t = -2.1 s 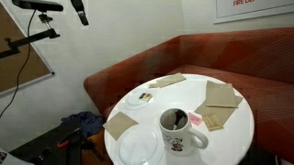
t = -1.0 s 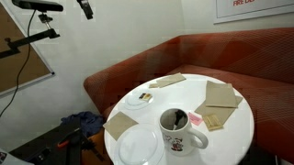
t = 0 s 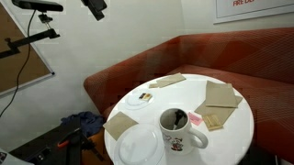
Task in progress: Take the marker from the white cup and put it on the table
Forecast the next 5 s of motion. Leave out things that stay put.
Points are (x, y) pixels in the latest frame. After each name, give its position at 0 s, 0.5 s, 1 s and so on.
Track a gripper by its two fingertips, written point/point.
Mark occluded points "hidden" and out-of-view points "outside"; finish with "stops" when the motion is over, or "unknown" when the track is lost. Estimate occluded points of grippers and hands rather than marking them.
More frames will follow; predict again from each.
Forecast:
gripper: (104, 9)/(102, 18) (115, 41)/(108, 43) (136, 68)/(123, 63) (156, 100)/(139, 88) (166, 114)/(150, 101) (173, 116)/(159, 106) (175, 119)/(164, 111) (174, 121)/(165, 114) (173, 124)/(166, 118) (175, 124)/(169, 119) (178, 125)/(171, 120)

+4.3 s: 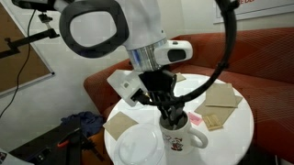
marker with black cap: (175, 127) (175, 127) (175, 127) (175, 127) (175, 126) (173, 108) (168, 80) (164, 62) (161, 65) (160, 75) (161, 88)
gripper: (174, 124)/(167, 118) (177, 124)/(170, 119) (179, 127)/(173, 122) (179, 126)/(176, 125) (179, 123)/(177, 121) (177, 103)/(175, 101) (172, 68)/(169, 68) (165, 51)/(163, 52) (162, 52)/(160, 52) (163, 66)/(161, 66) (163, 81)/(161, 80)

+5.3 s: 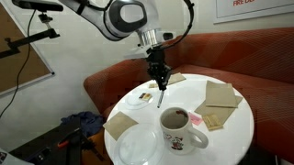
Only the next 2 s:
marker with black cap: (161, 96) (163, 102) (165, 107) stops
gripper: (164, 90)/(162, 89) (166, 99)/(164, 99) (171, 99)/(162, 98) (175, 81)/(159, 81) (166, 59)/(150, 63)

